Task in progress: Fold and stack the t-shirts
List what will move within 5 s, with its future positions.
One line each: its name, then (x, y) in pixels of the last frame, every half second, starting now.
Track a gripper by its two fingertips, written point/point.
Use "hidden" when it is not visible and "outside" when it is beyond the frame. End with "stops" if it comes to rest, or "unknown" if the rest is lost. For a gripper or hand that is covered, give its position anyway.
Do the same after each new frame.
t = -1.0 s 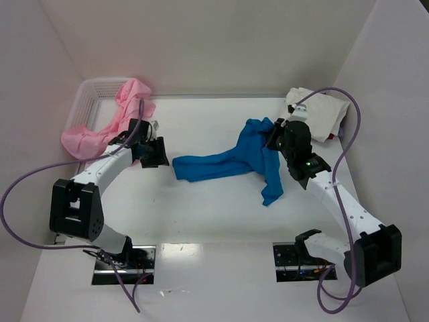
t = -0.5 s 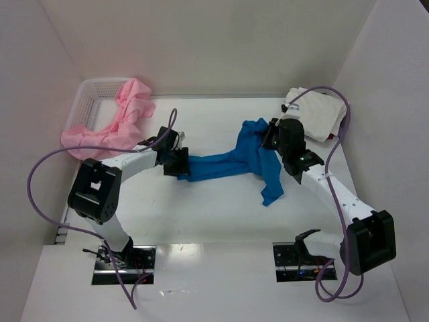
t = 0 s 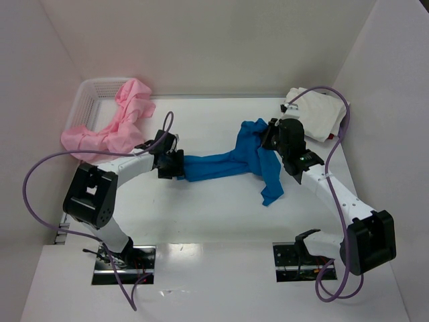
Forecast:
blue t-shirt: (239, 160) (239, 160) (231, 158) (216, 157) (212, 166) (212, 169) (212, 170) (211, 170) (211, 170) (210, 169) (209, 164)
robot's left gripper: (172, 177)/(185, 176) (181, 175)/(184, 175) (176, 156)/(176, 156) (160, 136)/(160, 136) (159, 145)/(159, 145) (162, 156)/(162, 156) (161, 160)/(161, 160) (160, 160)/(160, 160) stops
robot's right gripper: (261, 134)/(262, 134) (262, 134)/(262, 134) (263, 131)/(264, 131) (265, 133)/(272, 135) (256, 139)/(274, 146) (226, 156)/(243, 157) (205, 146)/(222, 144) (209, 161)/(224, 158) (194, 161)/(209, 157) (198, 163)/(206, 161) (204, 163)/(204, 163)

